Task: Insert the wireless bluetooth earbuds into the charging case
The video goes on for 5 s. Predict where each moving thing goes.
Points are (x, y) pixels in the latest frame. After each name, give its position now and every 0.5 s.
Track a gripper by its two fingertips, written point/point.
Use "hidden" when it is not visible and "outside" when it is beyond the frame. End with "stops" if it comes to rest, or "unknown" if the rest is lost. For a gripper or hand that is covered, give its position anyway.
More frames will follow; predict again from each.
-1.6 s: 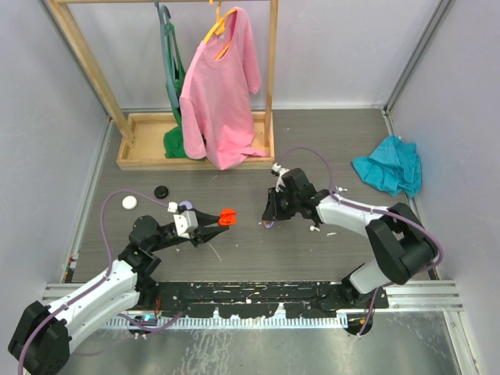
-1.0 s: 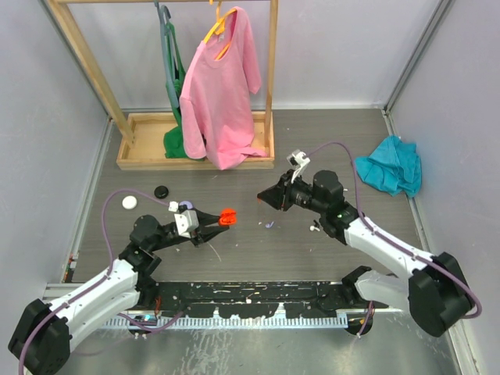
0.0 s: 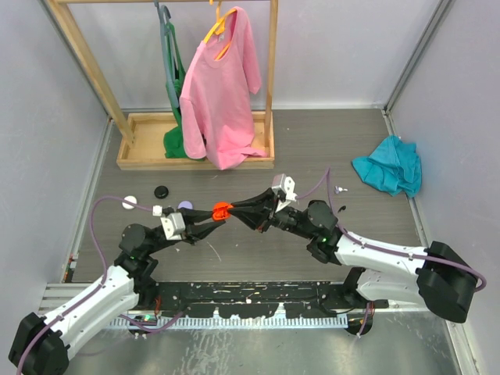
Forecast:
orange charging case: (221, 211) (220, 211) (220, 211) (221, 210) (222, 211) (223, 212) (225, 214) (225, 215) (226, 217) stops
orange earbud: (229, 208) (226, 209) (225, 210) (224, 211) (224, 213) (226, 214) (227, 216) (227, 217) (228, 219) hidden hidden
robot's right gripper: (229, 208)/(230, 204) (224, 210)/(225, 206) (225, 211)/(227, 207) (225, 213)/(227, 207) (234, 210)/(241, 197) (239, 207)/(244, 194) (234, 212)/(239, 201) (232, 212)/(237, 200) (232, 208)/(235, 193) (225, 225)/(225, 212) (230, 228)/(229, 212)

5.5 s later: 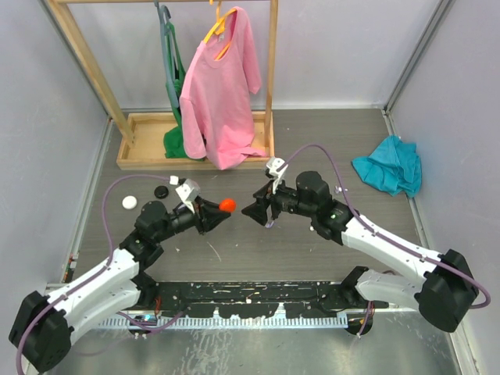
orange charging case: (227, 205) (235, 202) (240, 197) stops
purple charging case: hidden hidden hidden hidden hidden (186, 208) (193, 210) (200, 213) (205, 215) (205, 215) hidden
robot's left gripper: (226, 208)/(229, 211) (233, 207)/(237, 207) (240, 203)/(245, 201) (227, 204)/(241, 198) (187, 206)/(209, 197) (172, 206)/(192, 199) (188, 205)/(206, 202) (197, 202)/(217, 201) (193, 211)/(217, 206) (195, 215)/(211, 209) (194, 216)/(209, 211)
robot's right gripper: (243, 210)/(253, 195) (270, 203)/(287, 194) (278, 195)/(297, 189) (278, 195)/(297, 189) (277, 197)/(296, 191) stops

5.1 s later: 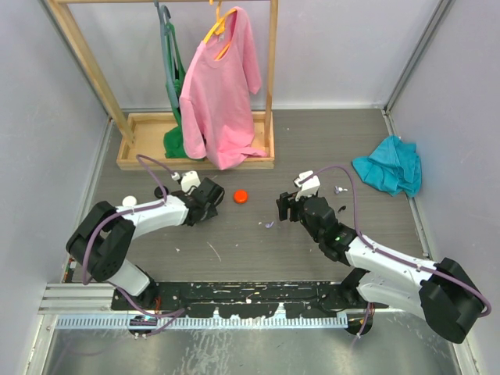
purple charging case: hidden hidden (219, 204) (226, 202) (231, 206) (233, 209) (239, 209) (243, 211) (240, 218) stops
robot's left gripper: (195, 216)/(208, 211) (198, 215)/(211, 212) (211, 203)/(223, 205) (222, 198)/(232, 207) (229, 200)/(237, 212) (232, 202)/(239, 215) (227, 199)/(240, 221) (229, 202)/(238, 222) (238, 213)/(241, 229) (240, 218)/(242, 229) (241, 222)/(241, 228)
robot's right gripper: (278, 200)/(296, 194) (272, 197)/(290, 190) (256, 199)/(273, 191) (241, 198)/(254, 192) (233, 203)/(242, 198) (232, 206)/(236, 205) (237, 208)/(239, 205) (244, 210)/(245, 204) (242, 219)/(241, 212) (241, 225)/(240, 218) (240, 223)/(240, 216)

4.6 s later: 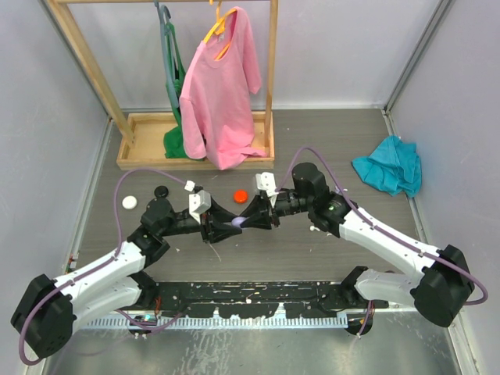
purple charging case: (239, 222) (238, 222) (234, 223) (230, 221) (228, 220) (228, 219) (228, 218) (228, 218) (229, 219) (222, 207) (217, 202)
robot's left gripper: (240, 219)/(242, 229) (240, 222)/(241, 228) (235, 222)/(236, 229) (230, 218)/(232, 224) (229, 217)/(231, 224) (228, 218)/(230, 225) (229, 220)/(230, 226) (228, 218)/(230, 224) (228, 220)/(230, 226) (223, 209)/(226, 215) (214, 203)/(218, 207)
robot's right gripper: (240, 224)/(240, 217) (240, 224)/(239, 217) (239, 225)/(239, 210) (233, 225)/(233, 206) (232, 220)/(234, 201) (234, 217)/(237, 197) (236, 206)/(241, 188) (235, 219)/(238, 197) (235, 215)/(240, 193) (241, 211)/(250, 192) (255, 220)/(268, 208)

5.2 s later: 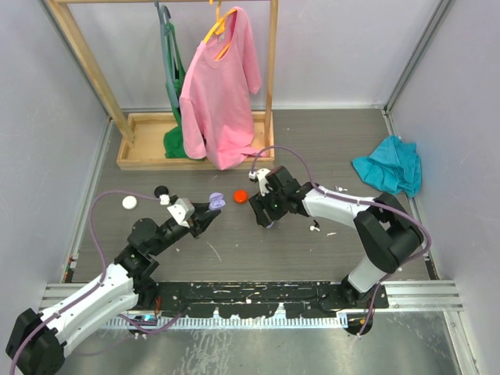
purple earbud: (270, 225) hidden hidden hidden hidden (267, 230) (267, 230) (265, 227) hidden hidden (227, 202)
robot's right gripper: (258, 222)/(272, 212) (258, 229)/(269, 222) (261, 240)/(271, 234) (262, 228)/(271, 223) (264, 229)/(271, 225) (265, 228)/(272, 225) (264, 228)/(271, 225) (265, 226)/(270, 224) (254, 202)/(258, 200) (233, 201)/(237, 196) (226, 202)/(229, 197)

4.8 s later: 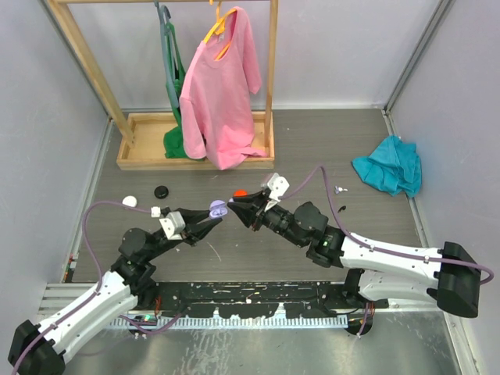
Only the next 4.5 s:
purple earbud: (230, 201) (221, 206) (220, 209) (220, 211) (220, 213) (221, 214) stops
robot's right gripper: (228, 202)/(232, 198) (220, 205)/(223, 200) (218, 209)/(221, 204) (218, 212)/(221, 208) (217, 220)/(222, 211) (219, 216)/(227, 203) (225, 213)/(235, 205) (224, 216)/(232, 211) (222, 214)/(227, 210) (220, 216)/(226, 212)

